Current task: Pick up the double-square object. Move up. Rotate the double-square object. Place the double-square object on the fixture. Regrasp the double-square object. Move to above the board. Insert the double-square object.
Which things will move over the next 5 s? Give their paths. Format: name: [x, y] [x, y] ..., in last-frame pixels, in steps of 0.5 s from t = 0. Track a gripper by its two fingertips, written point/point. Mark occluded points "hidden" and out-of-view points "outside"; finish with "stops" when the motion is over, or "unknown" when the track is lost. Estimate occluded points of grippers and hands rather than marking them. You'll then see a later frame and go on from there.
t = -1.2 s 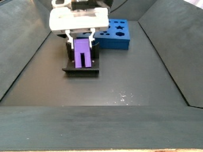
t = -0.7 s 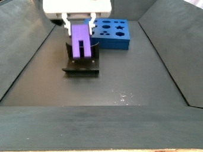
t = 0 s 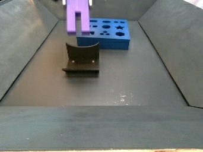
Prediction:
purple double-square peg: [78, 13] [77, 4] hidden hidden hidden hidden hidden hidden hidden hidden [90, 10]
gripper: [72, 6]/[87, 7] outside outside outside outside outside outside outside outside outside [86, 6]/[94, 6]

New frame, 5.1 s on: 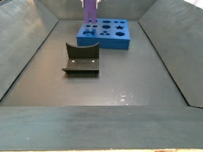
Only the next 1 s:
purple double-square peg: [90, 10] [91, 15] [92, 20]
gripper: [86, 8]/[94, 9] [88, 12]/[96, 12] [89, 17]/[96, 18]

